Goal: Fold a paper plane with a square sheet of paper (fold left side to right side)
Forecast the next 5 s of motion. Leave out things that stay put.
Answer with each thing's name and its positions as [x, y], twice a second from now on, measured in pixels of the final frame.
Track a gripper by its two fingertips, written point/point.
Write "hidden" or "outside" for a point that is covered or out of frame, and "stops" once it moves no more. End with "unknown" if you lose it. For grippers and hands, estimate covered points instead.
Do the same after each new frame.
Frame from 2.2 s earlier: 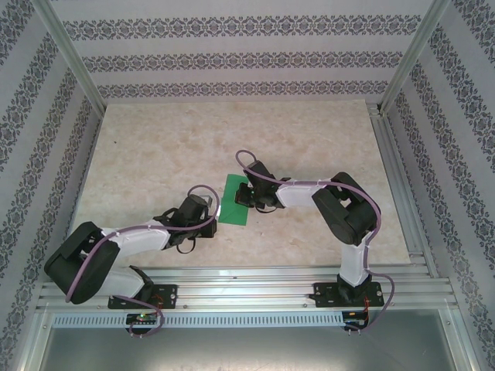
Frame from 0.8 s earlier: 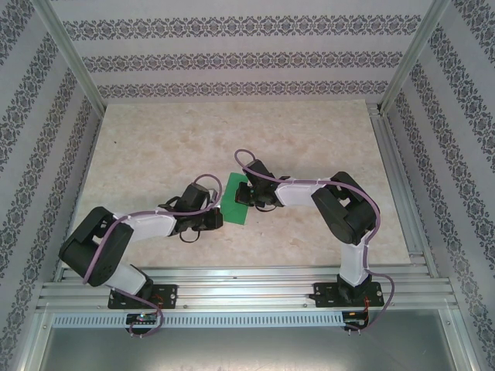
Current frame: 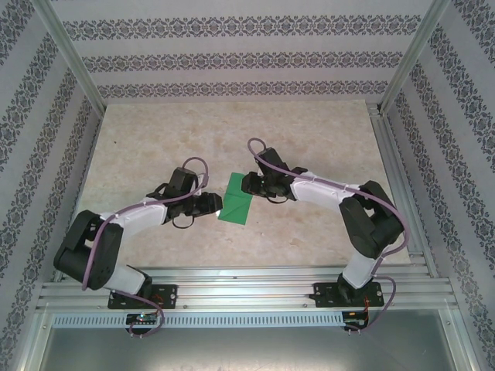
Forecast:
green paper sheet: [237, 199] [237, 199] [239, 198] [240, 197] [242, 194] [242, 188] [243, 181] [242, 173] [241, 165] [234, 189] [236, 199]
robot's left gripper: [214, 208]/[222, 205] [227, 199]/[231, 198] [231, 196]/[231, 196] [232, 195]/[232, 195] [228, 195]/[232, 194] [210, 189]/[223, 178] [229, 193]/[236, 183] [234, 190]/[235, 189] [231, 184]/[232, 184] [227, 199]/[228, 199] [236, 202]/[249, 216]
robot's right gripper: [244, 188]/[251, 189] [259, 198]/[267, 200] [251, 195]/[257, 200] [244, 193]/[247, 198] [247, 194]/[247, 194] [251, 176]/[251, 176] [250, 172]/[250, 172] [251, 174]/[253, 176] [298, 175]/[309, 179] [337, 184]/[366, 194] [338, 186]/[369, 196]

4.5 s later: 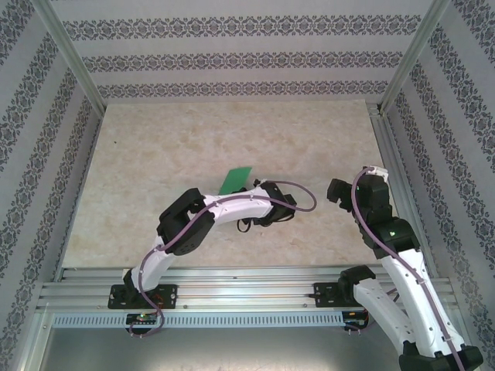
green paper sheet: [234, 189] [236, 199] [237, 200] [238, 200] [239, 199] [240, 198] [241, 197] [243, 194] [245, 193] stops
robot's left gripper: [227, 199]/[228, 199] [236, 202]/[250, 216] [196, 200]/[221, 200] [209, 204]/[225, 198] [211, 210]/[226, 203] [218, 208]/[227, 204] [228, 209]/[231, 208] [229, 206]/[230, 205] [234, 200]/[234, 200] [234, 203]/[234, 202] [230, 204]/[237, 200]
robot's right gripper: [337, 184]/[366, 194] [338, 186]/[368, 196] [282, 197]/[296, 200] [234, 196]/[243, 198] [240, 198]/[246, 200] [241, 198]/[247, 199] [240, 198]/[246, 199] [243, 191]/[251, 192] [231, 216]/[242, 211] [231, 211]/[238, 207] [236, 209]/[236, 209]

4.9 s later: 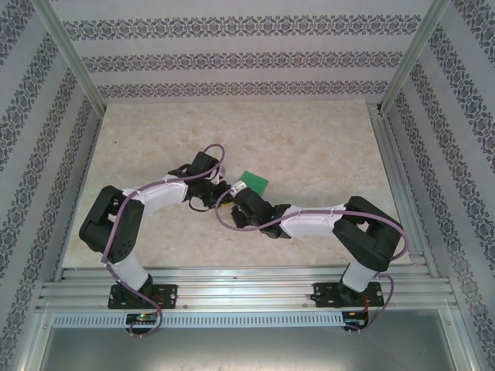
green paper sheet: [248, 194] [253, 192] [256, 191] [257, 194] stops
robot's left gripper: [232, 203]/[237, 201] [223, 192]/[239, 186] [241, 186]/[249, 183] [253, 181]/[260, 178] [253, 187]/[259, 185] stops
robot's right gripper: [236, 209]/[236, 209] [248, 215]/[248, 215] [250, 212]/[250, 212] [250, 212]/[250, 212] [247, 212]/[249, 211] [244, 204]/[246, 204] [252, 201]/[252, 201] [258, 202]/[258, 202] stops

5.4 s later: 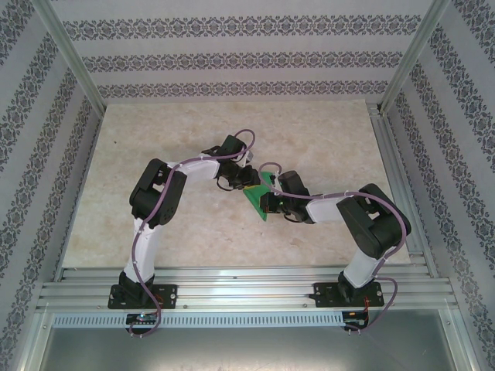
robot's left gripper: [254, 187]/[259, 185] [252, 184]/[260, 182] [250, 180]/[254, 179] [251, 192]/[254, 191] [250, 195]/[253, 194] [252, 196]/[255, 195] stops
robot's right gripper: [260, 203]/[260, 203] [260, 202]/[260, 202] [259, 202]/[259, 202] [259, 201]/[259, 201] [257, 201]/[259, 201] [268, 196]/[269, 197] [255, 206]/[257, 207] [257, 210]/[258, 210] [259, 213]/[260, 213] [266, 222]/[268, 223] [268, 206]/[274, 209]

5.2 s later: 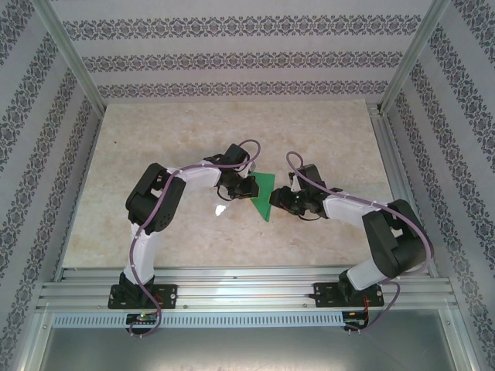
robot's left gripper: [254, 197]/[256, 196] [254, 197]/[256, 196] [254, 197]/[256, 196] [254, 197]/[256, 196] [254, 197]/[256, 196] [254, 197]/[256, 196] [254, 197]/[256, 196] [254, 197]/[256, 196] [254, 197]/[256, 196] [254, 196]/[256, 196] [253, 185]/[257, 184]
robot's right gripper: [270, 201]/[277, 205] [266, 202]/[270, 204] [266, 199]/[272, 202] [266, 197]/[272, 200] [266, 199]/[272, 202] [265, 199]/[271, 201] [265, 198]/[270, 201] [264, 199]/[270, 201] [266, 198]/[267, 199] stops

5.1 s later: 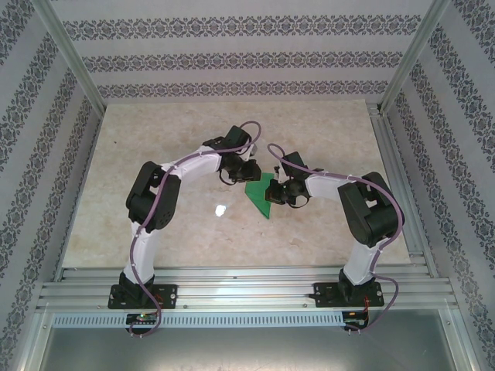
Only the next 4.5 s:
robot's left gripper: [254, 181]/[258, 180] [256, 184]/[259, 184] [256, 185]/[258, 184] [256, 185]/[258, 184] [250, 180]/[255, 179] [250, 199]/[253, 199] [257, 201]/[260, 201] stops
robot's right gripper: [266, 200]/[266, 200] [266, 200]/[266, 200] [267, 199]/[267, 199] [268, 200]/[268, 200] [268, 200]/[268, 200] [267, 200]/[267, 200] [265, 200]/[265, 200] [265, 200]/[265, 200] [270, 195]/[274, 196] [263, 212]/[263, 212]

